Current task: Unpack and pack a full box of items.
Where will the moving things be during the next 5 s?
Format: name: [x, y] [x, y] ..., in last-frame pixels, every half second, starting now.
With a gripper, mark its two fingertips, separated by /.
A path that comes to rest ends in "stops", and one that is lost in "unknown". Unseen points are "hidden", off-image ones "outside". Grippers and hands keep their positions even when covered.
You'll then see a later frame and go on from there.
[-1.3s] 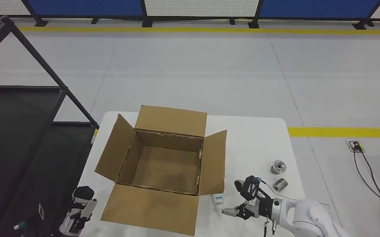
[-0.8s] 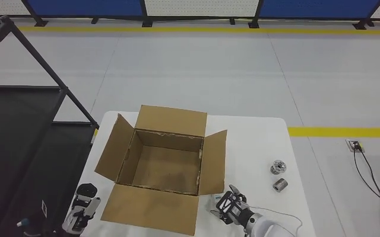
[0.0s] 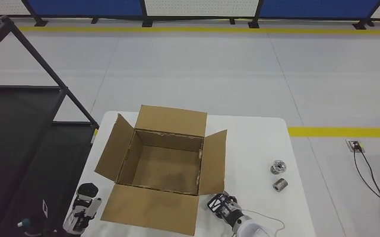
white plastic tube: [217, 196] [229, 191] [241, 185] [253, 180] [257, 180] [259, 180] [255, 181] [250, 183] [244, 185] [237, 187] [231, 190]
metal cylinder sleeve: [280, 185] [280, 185] [280, 185] [280, 185] [280, 185] [280, 185] [280, 185] [280, 184] [281, 183] [281, 181] [278, 168]
robot's left gripper: [89, 183]/[99, 201] [88, 184]/[97, 202] [91, 187]/[101, 204] [96, 190]/[107, 208] [102, 191]/[114, 209] [103, 191]/[116, 210] [107, 191]/[119, 211] stops
robot's right gripper: [209, 203]/[222, 190] [223, 187]/[229, 183] [252, 172]/[259, 168] [250, 181]/[256, 177] [253, 181]/[259, 178] [247, 186]/[273, 172] [264, 188]/[294, 173] [267, 191]/[296, 174] [270, 194]/[292, 175] [275, 183]/[283, 177] [277, 169]/[286, 161]

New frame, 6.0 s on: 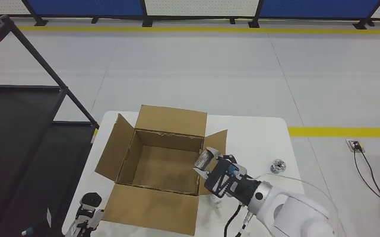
metal cylinder sleeve: [204, 160] [205, 159] hidden hidden hidden hidden hidden hidden hidden [165, 175] hidden
robot's left gripper: [93, 193]/[102, 213] [93, 193]/[101, 213] [94, 196]/[102, 216] [91, 200]/[99, 221] [86, 202]/[92, 223] [84, 203]/[91, 225] [83, 205]/[90, 226] [87, 205]/[94, 227] [88, 204]/[96, 227] [94, 203]/[103, 227] [93, 206]/[101, 230]
robot's right gripper: [195, 165]/[205, 150] [196, 165]/[206, 150] [168, 157]/[175, 143] [145, 161]/[149, 148] [153, 172]/[158, 161] [157, 171]/[162, 161] [155, 174]/[162, 161] [151, 179]/[163, 155] [137, 174]/[153, 144] [127, 170]/[143, 137] [111, 169]/[130, 130]

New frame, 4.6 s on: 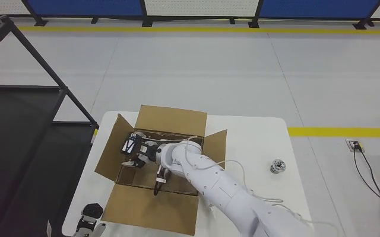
white plastic tube: [208, 200] hidden [208, 200] [208, 200] [208, 200] [208, 200] [208, 200] [207, 200] [220, 194] [249, 183] [221, 175]
robot's left gripper: [95, 203]/[103, 227] [91, 207]/[99, 231] [116, 210]/outside [142, 213]/outside [114, 221]/outside [53, 219]/outside [44, 217]/outside [42, 217]/outside [41, 216]/outside [42, 214]/outside [33, 214]/outside
robot's right gripper: [122, 167]/[139, 134] [112, 172]/[134, 130] [164, 187]/[205, 146] [225, 225]/[257, 191] [226, 234]/[252, 200] [206, 226]/[230, 195] [202, 221]/[224, 197] [202, 213]/[218, 195] [214, 200]/[218, 196] [247, 191]/[254, 188] [224, 183]/[231, 178]

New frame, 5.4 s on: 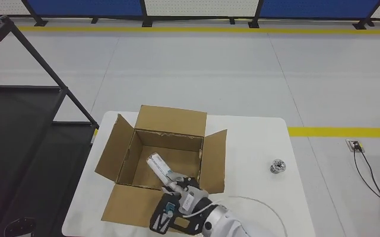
white plastic tube: [163, 171] [157, 158] [158, 158] hidden hidden hidden hidden hidden hidden hidden [185, 165]
robot's right gripper: [165, 183]/[169, 175] [157, 162]/[159, 155] [156, 163]/[159, 156] [173, 163]/[176, 157] [182, 174]/[185, 168] [183, 177]/[187, 170] [173, 181]/[190, 152] [156, 170]/[172, 139] [144, 172]/[167, 139] [145, 179]/[168, 144] [201, 128]/[245, 114]

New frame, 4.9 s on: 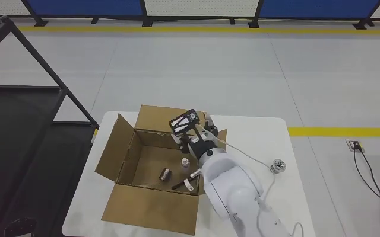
round metal flange coupling: [278, 166] [278, 166] [278, 166] [278, 165] [267, 156] [218, 143] [182, 150] [156, 158] hidden [156, 169] [156, 169]
robot's right gripper: [171, 138]/[210, 115] [285, 149]/[331, 160] [268, 162]/[302, 171] [267, 163]/[292, 170] [270, 150]/[283, 153] [219, 132]/[235, 126] [155, 153]/[165, 142] [153, 166]/[161, 155] [148, 169]/[157, 159] [145, 171]/[156, 159] [142, 173]/[159, 155]

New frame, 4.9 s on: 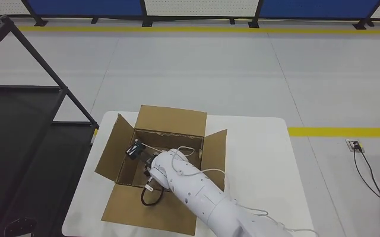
robot's left gripper: [19, 218]/outside [19, 218]/outside [22, 214]/outside [50, 182]/[76, 209] [58, 174]/[87, 197] [98, 160]/[127, 179] [114, 164]/[140, 187] [125, 169]/[150, 194] [133, 170]/[156, 194] [139, 168]/[160, 189] [140, 171]/[160, 191]
robot's right gripper: [143, 173]/[158, 156] [128, 170]/[153, 145] [120, 161]/[148, 131] [138, 165]/[174, 129] [146, 159]/[184, 127] [186, 165]/[219, 141] [196, 180]/[220, 159] [205, 176]/[226, 162] [179, 172]/[193, 152] [156, 164]/[172, 151] [154, 165]/[175, 153]

